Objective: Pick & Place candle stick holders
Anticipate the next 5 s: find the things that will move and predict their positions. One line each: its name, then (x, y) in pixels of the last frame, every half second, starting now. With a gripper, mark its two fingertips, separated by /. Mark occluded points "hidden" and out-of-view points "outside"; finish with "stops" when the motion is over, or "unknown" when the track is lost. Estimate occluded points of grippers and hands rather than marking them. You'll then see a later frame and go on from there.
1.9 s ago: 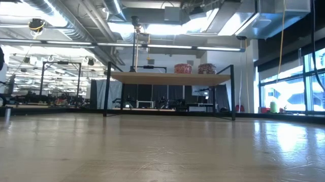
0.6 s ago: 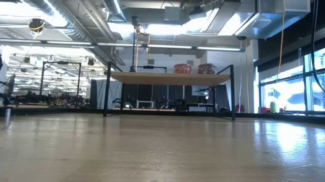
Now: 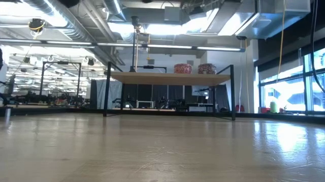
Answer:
brass candlestick holder: hidden hidden hidden hidden hidden hidden hidden hidden (162, 0) (149, 8) (137, 18)
robot's left gripper: outside outside outside outside outside outside outside outside outside outside (134, 16)/(134, 16)

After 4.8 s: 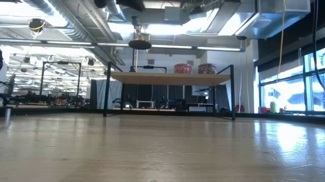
brass candlestick holder: (141, 13) (132, 26) (125, 37) (130, 38) stops
robot's left gripper: (144, 9)/(144, 9) (127, 28)/(128, 28) (127, 36)/(127, 36) (133, 38)/(133, 38) (128, 41)/(129, 41) (129, 42)/(130, 42) (132, 42)/(132, 42) (131, 43)/(134, 43) (130, 43)/(136, 43) (123, 38)/(129, 37) (125, 48)/(128, 46)

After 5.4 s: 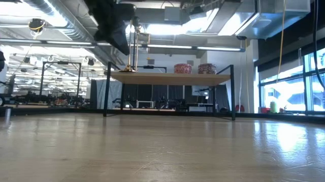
robot's left gripper: (128, 54)/(128, 54) (127, 78)/(127, 78) (125, 65)/(125, 65) (127, 65)/(127, 65) (126, 66)/(126, 66) (126, 67)/(126, 67) (127, 65)/(127, 65) (127, 65)/(127, 65) (128, 66)/(128, 66) (133, 53)/(133, 53) outside

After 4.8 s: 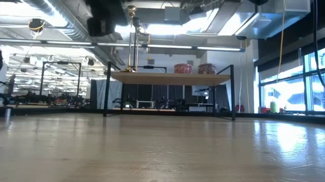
robot's left gripper: (126, 30)/(126, 30) outside outside outside outside outside (41, 18)/outside (12, 38)/outside (24, 43)/outside (22, 43)/outside outside

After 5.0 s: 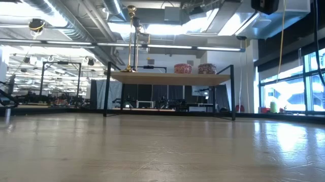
teal patterned candle tin: hidden hidden (0, 121) (3, 123) (7, 125) (13, 126) (17, 126) (19, 126) (19, 126) (20, 125) (23, 120)
robot's left gripper: outside outside outside (9, 105)/outside (9, 107)/outside (14, 110)/outside (31, 109)/outside (48, 107)/outside (51, 107)/outside (53, 111)/outside (52, 112)/outside
robot's right gripper: outside outside/(227, 3) outside/(227, 4) outside/(227, 4) outside/(227, 4) stops

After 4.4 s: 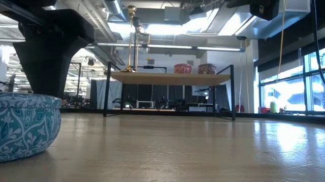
teal patterned candle tin: (19, 126) (22, 121) (25, 116) (43, 99) (122, 33) (160, 7) (170, 2) (170, 4) (169, 6) (163, 0) (164, 3)
robot's left gripper: (53, 111)/outside (52, 112)/outside (46, 118)/outside (58, 94)/(22, 109) (128, 36)/(139, 30) (163, 4)/outside (172, 4)/outside (170, 7)/(179, 0) (170, 8)/(178, 0) outside outside
robot's right gripper: outside/(227, 7) outside/(227, 6) outside/(227, 6) outside/(227, 6) outside/(223, 1) outside/(203, 1) outside/(176, 9) outside/(174, 12) outside/(175, 10) outside/(171, 3) outside/(172, 9)

